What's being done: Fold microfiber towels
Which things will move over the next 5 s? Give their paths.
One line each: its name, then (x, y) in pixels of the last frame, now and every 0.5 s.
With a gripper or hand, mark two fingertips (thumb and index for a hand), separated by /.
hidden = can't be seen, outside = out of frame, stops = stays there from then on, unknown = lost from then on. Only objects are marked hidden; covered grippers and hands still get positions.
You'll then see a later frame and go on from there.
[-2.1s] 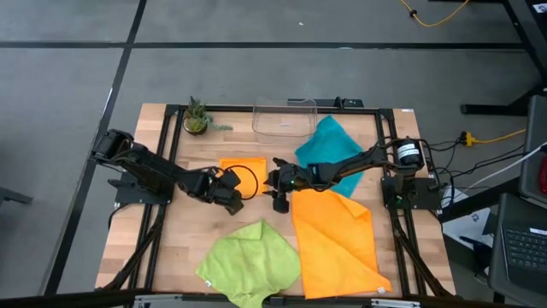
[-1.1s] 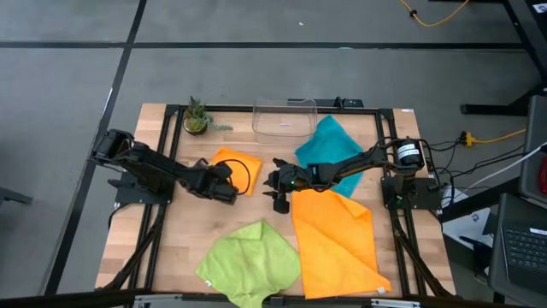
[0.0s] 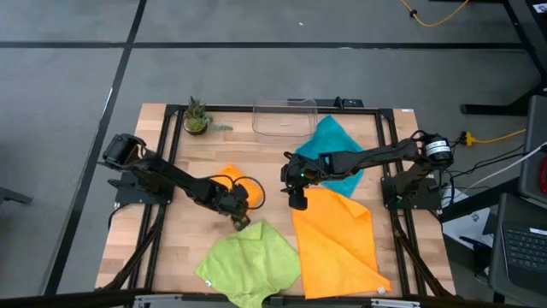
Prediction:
folded orange microfiber towel: (236, 187) (218, 194) (217, 194) (222, 190) (227, 185) (232, 181) stops
robot's left gripper: (237, 211)/(241, 216) (223, 196)/(228, 200) (209, 200)/(216, 202) (217, 192)/(219, 199) (235, 183)/(237, 188) (216, 194)/(219, 199) (208, 203)/(211, 209) (213, 205)/(216, 210) (231, 200)/(232, 205) (234, 197)/(235, 207) (231, 193)/(231, 206)
robot's right gripper: (281, 192)/(281, 182) (281, 191)/(281, 182) (280, 191)/(281, 182) (281, 191)/(281, 182) (281, 192)/(281, 182) (278, 191)/(278, 181) (265, 195)/(264, 185) (261, 190)/(261, 181) stops

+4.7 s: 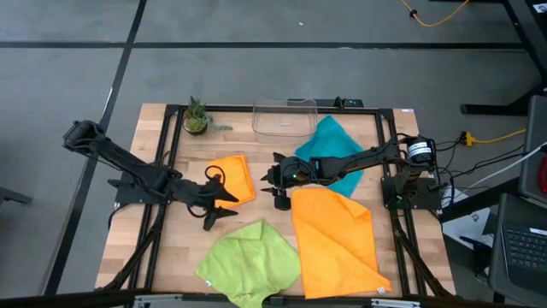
folded orange microfiber towel: (232, 181) (232, 181) (232, 181) (232, 181) (232, 181) (232, 181) (232, 182) (234, 184) (249, 201) stops
robot's left gripper: (240, 203)/(238, 214) (221, 196)/(222, 208) (219, 201)/(221, 213) (222, 203)/(224, 215) (223, 202)/(225, 214) (222, 202)/(223, 214) (217, 201)/(219, 212) (225, 208)/(226, 208) (243, 229)/(243, 229) (237, 218)/(237, 218) (232, 207)/(232, 207)
robot's right gripper: (261, 190)/(261, 180) (260, 190)/(260, 180) (259, 194)/(258, 185) (253, 202)/(250, 186) (254, 209)/(250, 194) (250, 206)/(247, 192) (250, 205)/(248, 194) (253, 202)/(253, 201) (271, 218)/(271, 218) (267, 210)/(267, 209) (263, 200)/(263, 199)

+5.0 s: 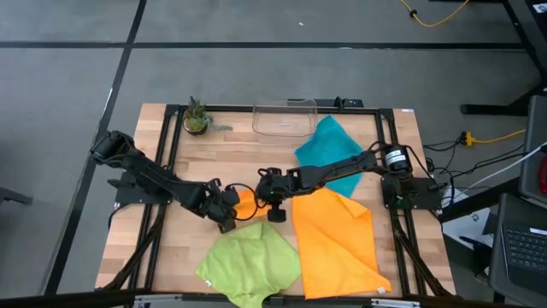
folded orange microfiber towel: (250, 204) (247, 200) (248, 199) (249, 198) (249, 198) (250, 198) (251, 198) (253, 198) (255, 196) stops
robot's left gripper: (232, 207)/(232, 207) (233, 201)/(233, 201) (236, 196)/(238, 198) (236, 191)/(238, 195) (241, 194)/(244, 200) (242, 198)/(246, 204) (242, 200)/(245, 207) (242, 200)/(245, 207) (244, 191)/(247, 198) (248, 183)/(251, 189) (233, 174)/(236, 181)
robot's right gripper: (263, 199)/(263, 199) (262, 194)/(262, 194) (263, 193)/(263, 193) (263, 193)/(263, 193) (263, 193)/(263, 193) (263, 193)/(263, 193) (263, 193)/(263, 192) (264, 183)/(267, 171) (273, 191)/(275, 180) (273, 201)/(274, 190) (263, 208)/(263, 196)

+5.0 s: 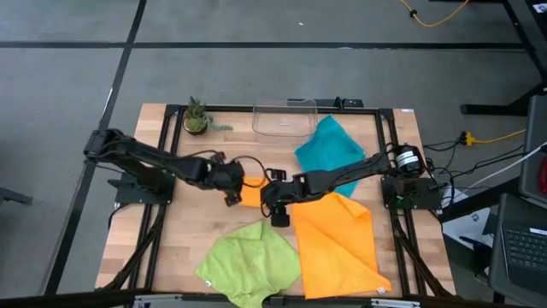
robot's left gripper: (236, 175)/(239, 181) (233, 179)/(237, 185) (233, 176)/(236, 181) (238, 189)/(241, 195) (232, 201)/(235, 207) (222, 178)/(225, 184) (241, 159)/(244, 166) (245, 169)/(248, 175) (233, 181)/(237, 186) (230, 182)/(234, 187) (232, 189)/(236, 194)
robot's right gripper: (265, 207)/(265, 195) (250, 211)/(249, 199) (249, 195)/(250, 183) (279, 181)/(283, 170) (277, 182)/(280, 171) (274, 192)/(275, 181) (271, 194)/(272, 184) (290, 197)/(292, 187) (307, 201)/(307, 190) (314, 198)/(313, 187) (300, 196)/(300, 186)

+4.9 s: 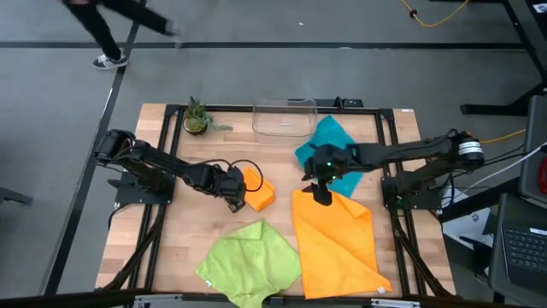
robot's left gripper: (233, 187)/(237, 193) (232, 178)/(236, 184) (231, 170)/(235, 176) (233, 179)/(237, 184) (232, 187)/(236, 193) stops
robot's right gripper: (302, 193)/(302, 182) (285, 192)/(287, 184) (276, 187)/(279, 180) (274, 182)/(281, 177) (262, 185)/(269, 179) (255, 189)/(262, 183) (255, 185)/(261, 180) (257, 185)/(265, 178) (253, 182)/(261, 175) (257, 190)/(266, 184) (254, 193)/(262, 188)

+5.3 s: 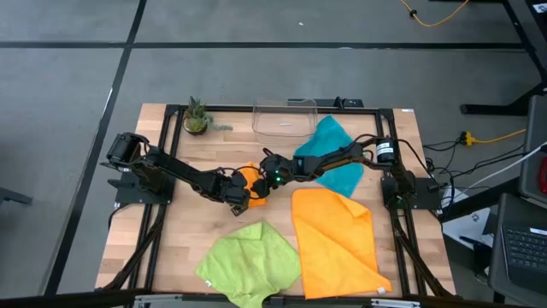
folded orange microfiber towel: (251, 185) (250, 186) (252, 172) (262, 132) (284, 96) (287, 111) (283, 124) (282, 127) stops
human hand: outside outside outside outside (337, 290)/(343, 281) (336, 284)/(342, 274) (332, 283)/(338, 273) (325, 282)/(332, 274) (322, 284)/(329, 277) (339, 299)/(346, 293) outside
robot's left gripper: (235, 188)/(239, 194) (235, 188)/(239, 194) (221, 187)/(226, 193) (211, 187)/(216, 193) (214, 188)/(219, 193) (217, 187)/(222, 193) stops
robot's right gripper: (253, 193)/(260, 188) (255, 194)/(256, 192) (250, 181)/(250, 181) (265, 137)/(265, 136) (290, 103)/(290, 102) (291, 112)/(291, 111) (289, 129)/(288, 128) (287, 132)/(286, 130) (286, 127)/(283, 116) (288, 113)/(288, 102) (304, 134)/(309, 124)

